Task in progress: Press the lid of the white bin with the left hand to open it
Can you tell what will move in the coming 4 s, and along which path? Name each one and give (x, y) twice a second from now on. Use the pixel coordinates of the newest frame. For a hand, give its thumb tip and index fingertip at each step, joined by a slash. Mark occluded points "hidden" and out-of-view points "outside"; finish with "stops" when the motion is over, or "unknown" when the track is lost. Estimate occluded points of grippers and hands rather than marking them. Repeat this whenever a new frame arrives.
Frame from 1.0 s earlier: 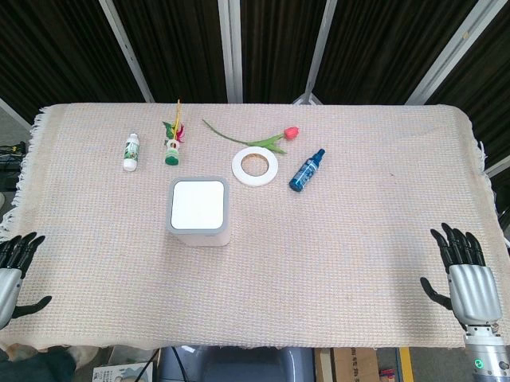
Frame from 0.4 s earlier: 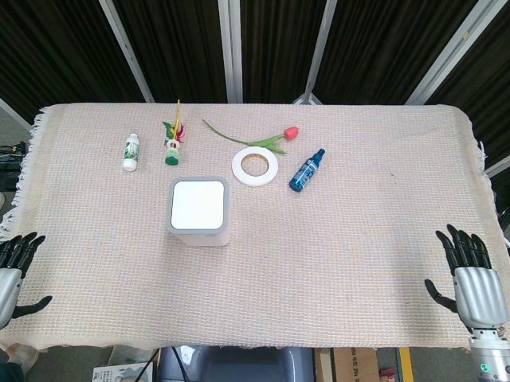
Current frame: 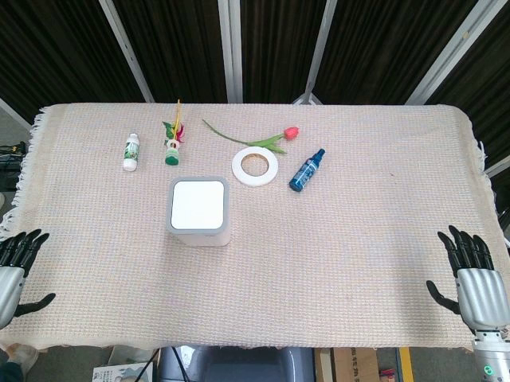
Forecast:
left robot hand: (55, 294)/(49, 234) (80, 267)/(81, 208) (127, 239)/(147, 207) (153, 244)/(174, 218) (167, 243)/(187, 219) (175, 243)/(195, 218) (168, 242)/(185, 210) (127, 253)/(134, 208) (84, 275)/(81, 224)
right robot hand: (428, 282)/(438, 232) (426, 282)/(434, 233) (421, 283)/(428, 235) (424, 283)/(432, 234) (425, 281)/(433, 233) (426, 280)/(434, 232) (425, 280)/(434, 232) (422, 282)/(429, 234) (419, 284)/(425, 236)

